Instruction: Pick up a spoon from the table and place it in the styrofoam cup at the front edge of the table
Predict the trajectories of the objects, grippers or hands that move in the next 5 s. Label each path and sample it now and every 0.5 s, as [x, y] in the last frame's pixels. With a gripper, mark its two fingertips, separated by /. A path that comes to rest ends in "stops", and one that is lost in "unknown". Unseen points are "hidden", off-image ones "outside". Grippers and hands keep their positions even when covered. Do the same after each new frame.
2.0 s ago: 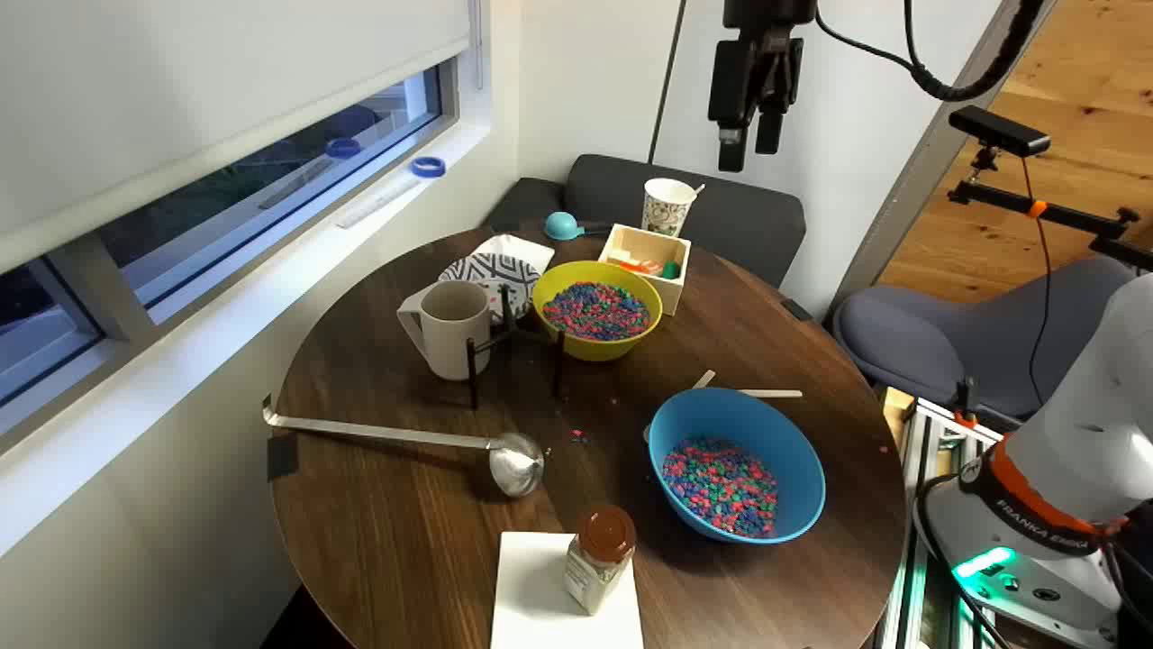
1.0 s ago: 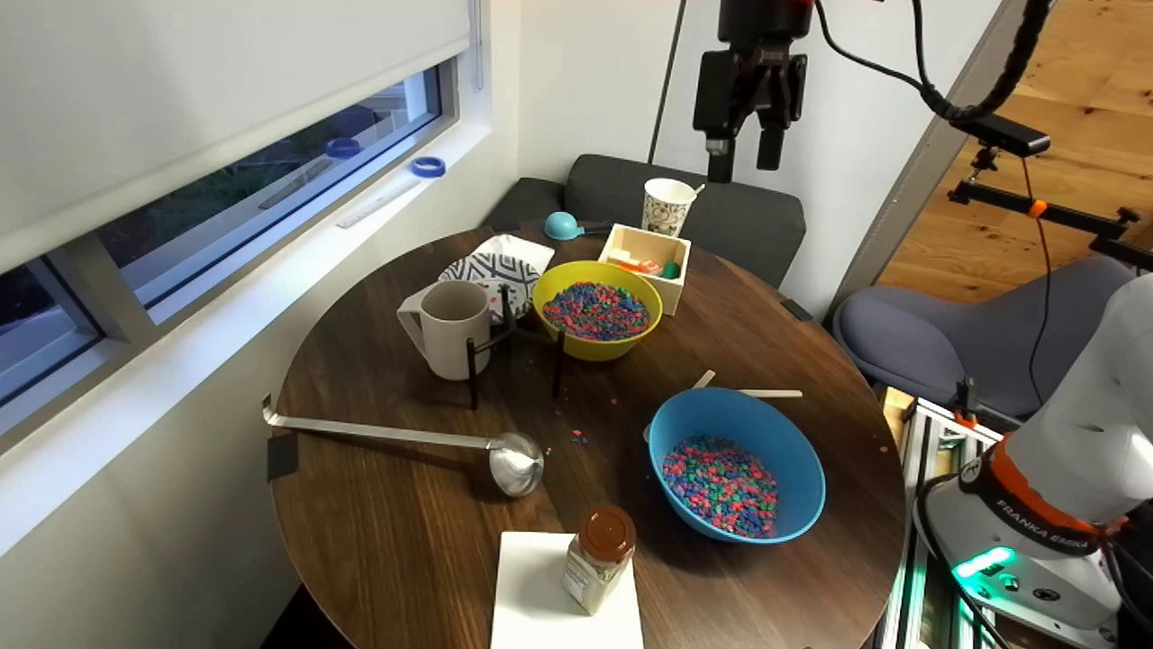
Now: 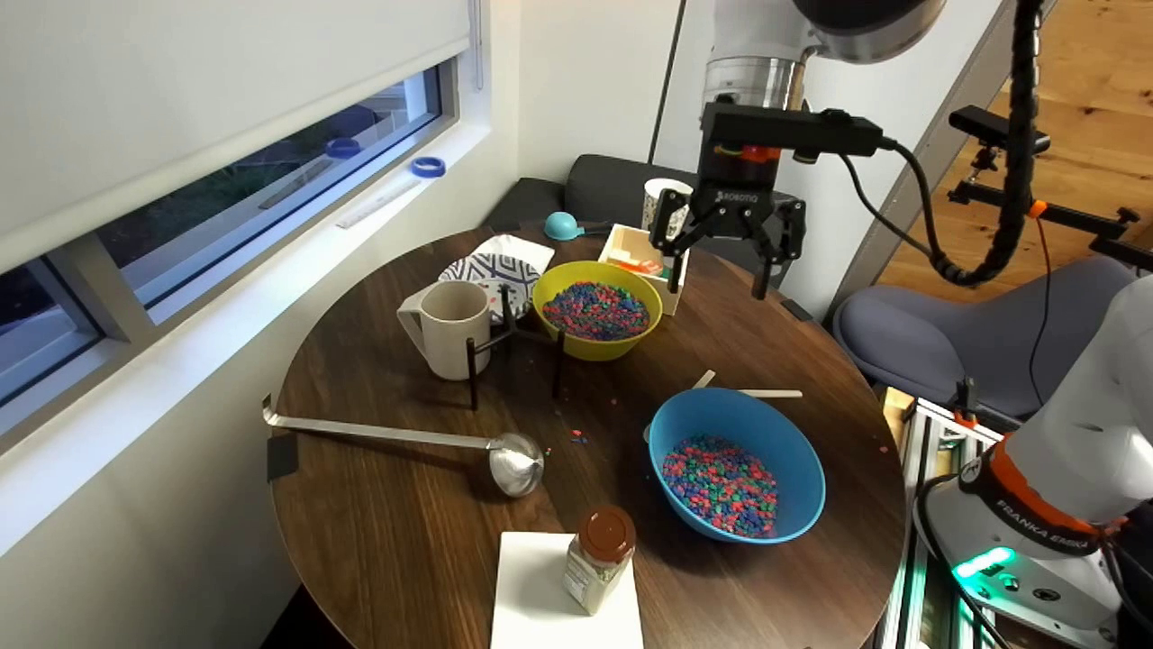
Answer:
white plastic spoon: [676, 407] [676, 407] [676, 407] [676, 407] [676, 407] [676, 407] [676, 408] [677, 409] [682, 419] [677, 411] [684, 357]
blue bowl of colorful pebbles: [735, 465] [735, 465] [735, 465] [735, 465] [735, 465] [735, 465] [735, 465] [735, 465] [770, 480] stops
gripper: [755, 297]/[677, 293] [714, 319]/[639, 300] [721, 327]/[647, 311] [732, 351]/[659, 341] [740, 383]/[668, 379] [738, 398]/[670, 396] [723, 399]/[661, 396] [711, 411]/[671, 409] [687, 410]/[682, 409] [682, 399]/[678, 398] [686, 364]/[682, 363]

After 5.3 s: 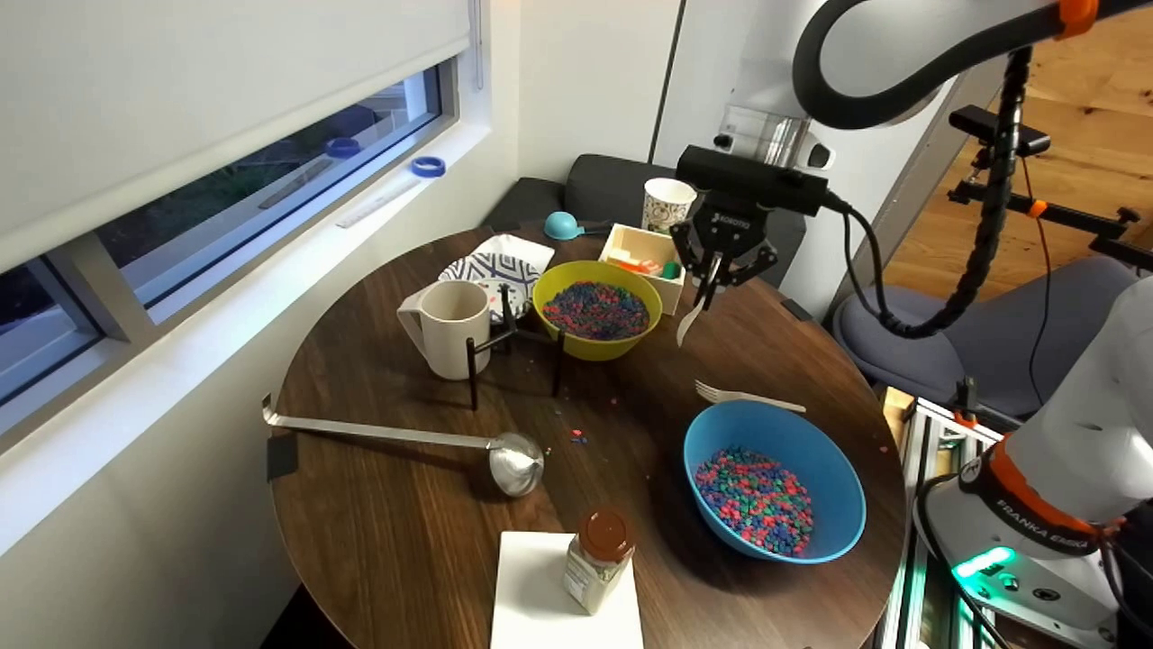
white plastic spoon: [692, 314] [751, 234] [739, 178] [721, 171] [703, 163] [687, 160] [681, 174] [676, 188] [676, 200] stops
gripper: [704, 309]/[699, 308] [769, 217]/[765, 216] [762, 159]/[759, 158] [754, 163]/[750, 161] [728, 143]/[725, 141] [705, 130]/[702, 129] [697, 140]/[694, 139] [692, 161]/[689, 160] [693, 168]/[672, 164] [728, 155]/[675, 153] [770, 120]/[702, 129]

